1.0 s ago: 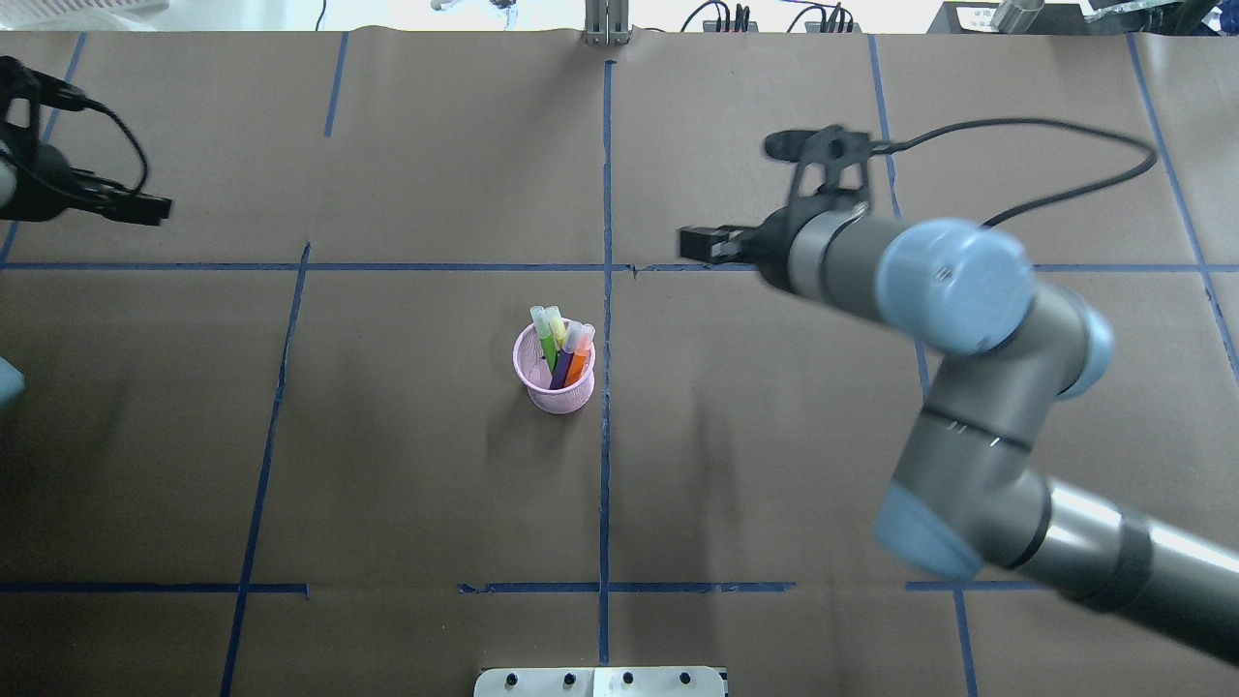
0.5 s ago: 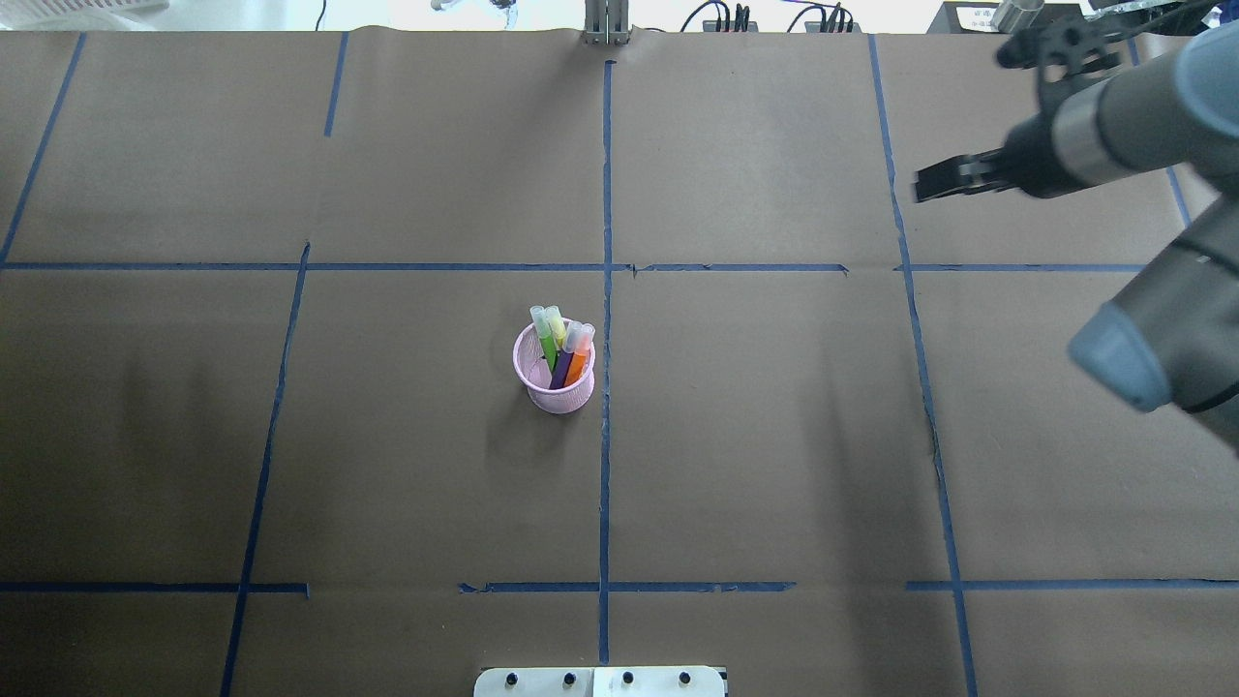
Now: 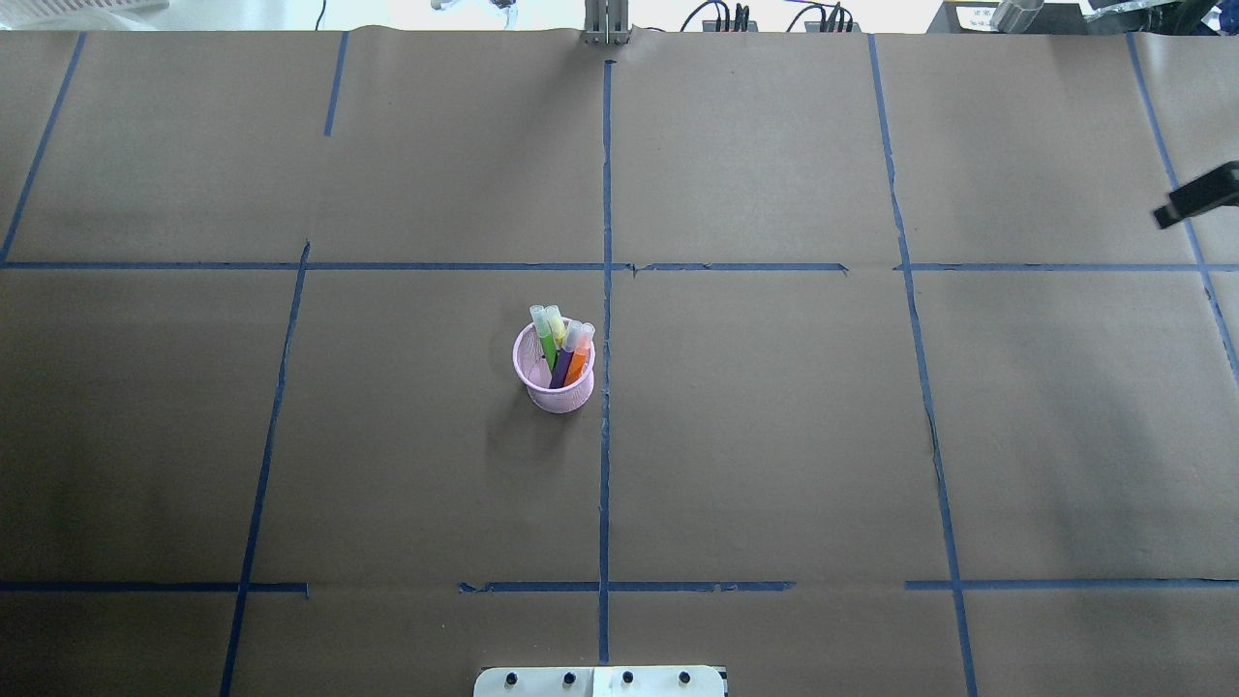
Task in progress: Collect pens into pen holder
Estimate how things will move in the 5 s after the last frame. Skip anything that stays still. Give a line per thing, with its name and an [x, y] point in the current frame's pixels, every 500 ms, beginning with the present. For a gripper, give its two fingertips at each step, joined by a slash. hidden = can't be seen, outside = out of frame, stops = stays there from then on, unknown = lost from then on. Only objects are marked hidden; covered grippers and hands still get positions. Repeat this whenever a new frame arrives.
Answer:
robot's right gripper: [1158, 220]/[1230, 199] outside outside outside outside outside outside outside outside outside outside

